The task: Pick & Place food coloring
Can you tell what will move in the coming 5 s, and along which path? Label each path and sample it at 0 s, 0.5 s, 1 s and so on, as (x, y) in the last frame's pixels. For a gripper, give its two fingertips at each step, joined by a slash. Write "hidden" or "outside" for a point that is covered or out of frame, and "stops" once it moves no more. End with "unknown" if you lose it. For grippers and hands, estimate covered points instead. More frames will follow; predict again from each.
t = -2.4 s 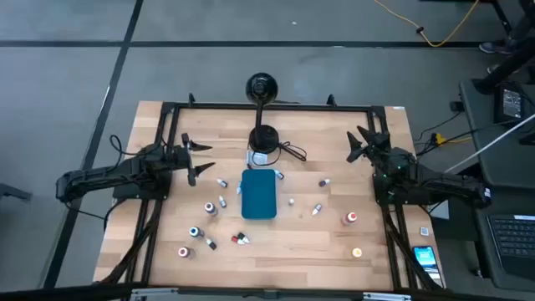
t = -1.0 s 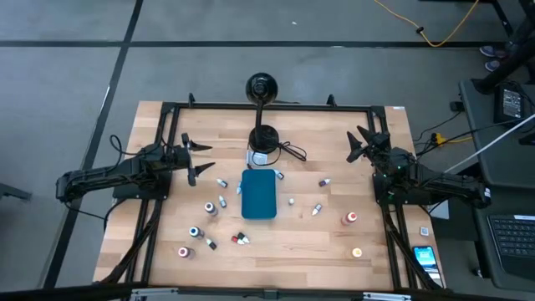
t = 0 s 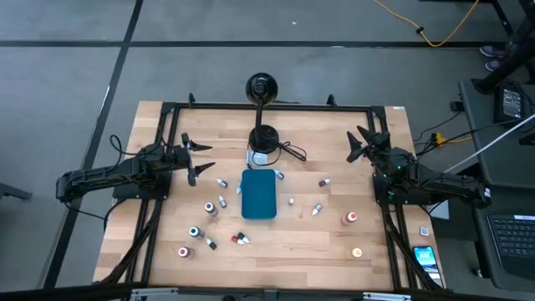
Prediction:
robot's right gripper: (347, 132)/(357, 127) (347, 132)/(357, 127) (347, 132)/(357, 127) (347, 132)/(357, 127) (347, 132)/(357, 127) (344, 135)/(354, 128) (335, 149)/(342, 138) (332, 164)/(335, 151) (340, 154)/(342, 142) (341, 123)/(346, 112) (346, 84)/(353, 76)

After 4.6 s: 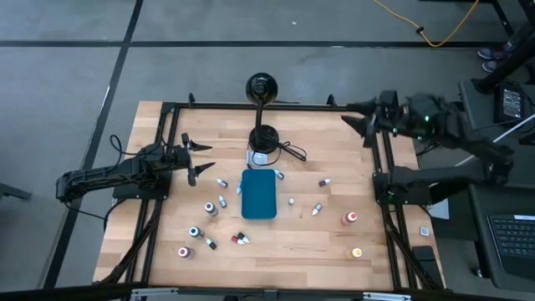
robot's right gripper: (340, 115)/(345, 105) (348, 76)/(355, 69) (314, 98)/(324, 89) (297, 144)/(306, 132) (288, 165)/(295, 151) (294, 178)/(295, 163) (291, 195)/(291, 181) (293, 205)/(292, 192) (293, 209)/(292, 196) (292, 210)/(292, 197) (292, 205)/(292, 200)

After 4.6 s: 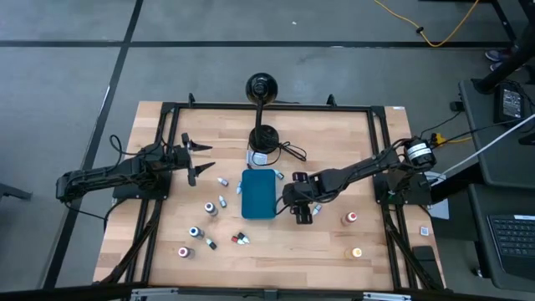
robot's right gripper: (292, 209)/(292, 197) (292, 205)/(292, 201) (291, 202)/(291, 199) (285, 190)/(285, 186) (271, 182)/(270, 178) (266, 185)/(265, 181) (265, 188)/(264, 184) (266, 206)/(265, 202) (269, 214)/(267, 210) stops

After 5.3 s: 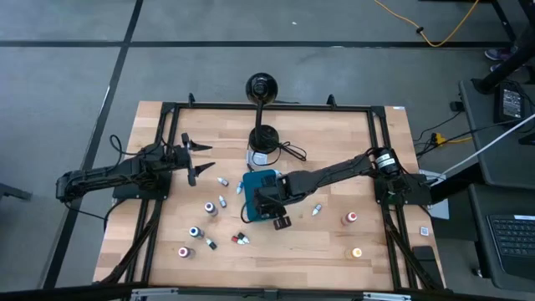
purple food coloring bottle: hidden hidden hidden (324, 182) (324, 182) (324, 182) (324, 182) (324, 182) (324, 182) (321, 180) (309, 178)
robot's right gripper: (269, 211)/(267, 203) (287, 189)/(285, 178) (316, 183)/(313, 169) (324, 179)/(324, 165) (329, 183)/(326, 170) (330, 183)/(327, 171) (332, 187)/(329, 174) (330, 188)/(327, 176) (329, 187)/(326, 178) (325, 183)/(324, 180) (314, 178)/(313, 175)

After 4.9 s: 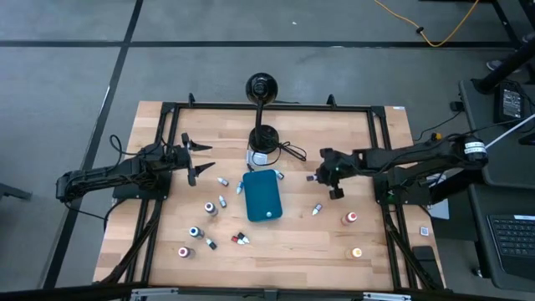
purple food coloring bottle: (313, 178) (297, 179) hidden hidden hidden hidden hidden hidden hidden hidden hidden
robot's right gripper: (316, 179)/(315, 176) (304, 175)/(302, 172) (284, 182)/(282, 179) (270, 190)/(268, 188) (263, 192)/(260, 192) (266, 195)/(263, 196) (273, 196)/(270, 196) (274, 201)/(272, 202) (272, 203)/(269, 204) stops

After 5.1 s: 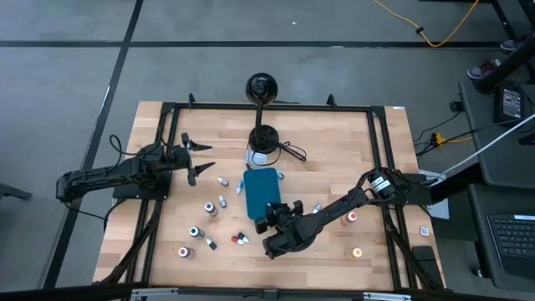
robot's right gripper: (271, 204)/(267, 205) (271, 205)/(267, 206) (271, 205)/(267, 206) (272, 206)/(268, 207) (272, 207)/(268, 208) (273, 205)/(266, 207) (268, 198)/(260, 200) (275, 174)/(274, 166) (292, 160)/(299, 152) (297, 176)/(305, 170) (305, 195)/(304, 185)

